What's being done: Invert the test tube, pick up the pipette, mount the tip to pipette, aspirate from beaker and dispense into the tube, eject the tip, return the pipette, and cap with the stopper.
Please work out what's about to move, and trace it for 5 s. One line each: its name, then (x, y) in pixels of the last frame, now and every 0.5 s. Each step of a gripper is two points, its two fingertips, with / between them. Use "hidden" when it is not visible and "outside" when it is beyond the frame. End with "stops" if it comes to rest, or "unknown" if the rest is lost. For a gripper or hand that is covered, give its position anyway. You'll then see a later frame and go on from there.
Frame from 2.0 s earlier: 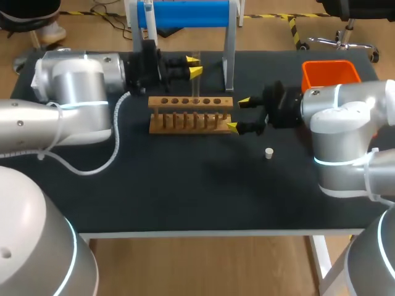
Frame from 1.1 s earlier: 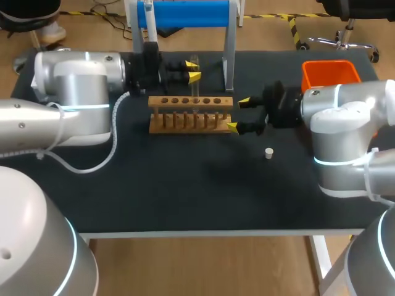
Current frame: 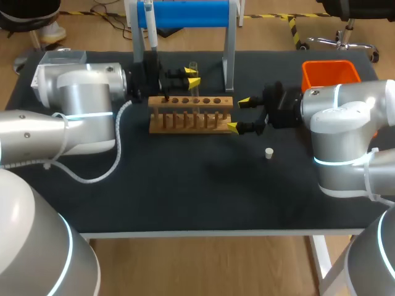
robot's left gripper: (198, 74)/(200, 79) (200, 76)/(201, 80) (201, 77)/(202, 82) (201, 78)/(203, 84) (198, 70)/(205, 91) (196, 67)/(205, 90) (192, 63)/(201, 86) (178, 58)/(188, 82) (147, 57)/(162, 80) (112, 72)/(133, 94) (106, 75)/(128, 98)

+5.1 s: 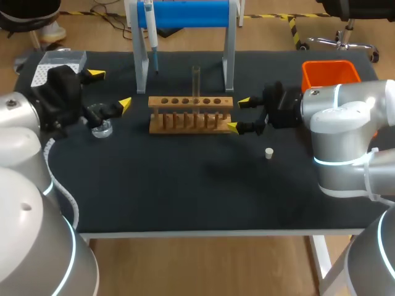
robot's left gripper: (106, 75)/(128, 98) (66, 71)/(93, 89) (31, 75)/(61, 88) (15, 70)/(44, 79) (16, 67)/(45, 77) (14, 68)/(44, 77) (14, 62)/(43, 70) (20, 57)/(47, 63) (33, 60)/(59, 63) (38, 63)/(64, 65) (42, 64)/(65, 65)

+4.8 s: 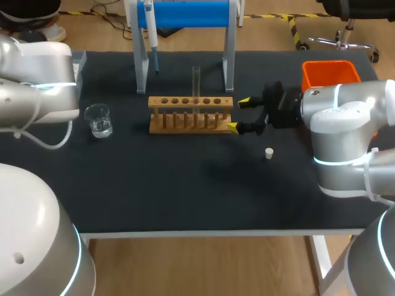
robot's left gripper: (40, 64)/(66, 66) (48, 63)/(61, 63) (50, 63)/(61, 64) (52, 64)/(62, 64) (54, 65)/(61, 65) (54, 65)/(60, 65) (55, 65)/(61, 65) (57, 65)/(59, 65) (56, 62)/(58, 62) (51, 57)/(53, 57) (51, 54)/(54, 55)

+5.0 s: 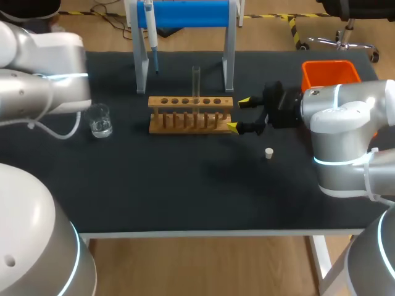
translucent blue pipette tip: hidden hidden hidden hidden hidden (61, 41) (93, 41) (133, 53) (142, 55) (149, 56) (168, 64)
robot's left gripper: (51, 54)/(54, 55) (54, 53)/(56, 54) (52, 47)/(54, 48) (57, 31)/(59, 32) (65, 29)/(67, 30) (59, 29)/(61, 30) (94, 26)/(95, 28) (136, 41)/(136, 43) (142, 44)/(143, 45) (148, 45)/(148, 47) (175, 51)/(176, 52)

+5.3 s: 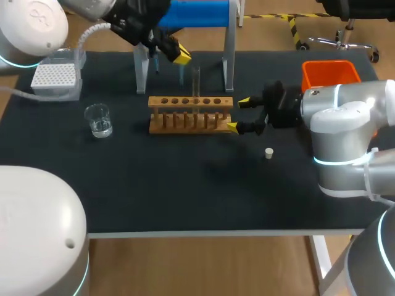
translucent blue pipette tip: (181, 70) (189, 75) (189, 75) (189, 75) (189, 75) (189, 75) (189, 75) (189, 75) (189, 75) (189, 75) (194, 76)
robot's left gripper: (188, 58)/(189, 59) (195, 63)/(196, 65) stops
robot's right gripper: (226, 126)/(236, 106) (226, 126)/(236, 106) (227, 121)/(237, 103) (238, 116)/(244, 95) (254, 111)/(252, 87) (243, 109)/(239, 84) (218, 103)/(215, 78) (197, 98)/(195, 73) (185, 91)/(184, 68) (181, 88)/(180, 69) (180, 77)/(180, 75)

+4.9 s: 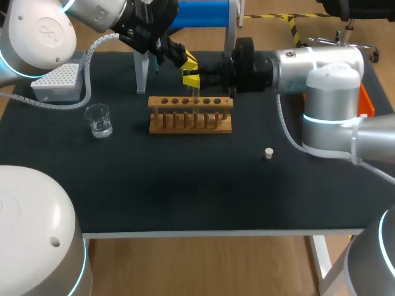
translucent blue pipette tip: (189, 75) (213, 80) (237, 84) (259, 94) (280, 107) (301, 120) stops
robot's left gripper: (195, 63)/(196, 65) (194, 59)/(197, 69) (193, 53)/(198, 76) (193, 53)/(198, 76) (193, 53)/(198, 76) (193, 53)/(198, 76) (193, 53)/(198, 76) (193, 53)/(198, 76) (180, 49)/(188, 70) (135, 45)/(148, 66) (124, 45)/(143, 63)
robot's right gripper: (180, 79)/(180, 74) (182, 77)/(182, 76) (217, 82)/(217, 80) (267, 98)/(267, 96) (291, 117)/(290, 116) (293, 121)/(292, 120) stops

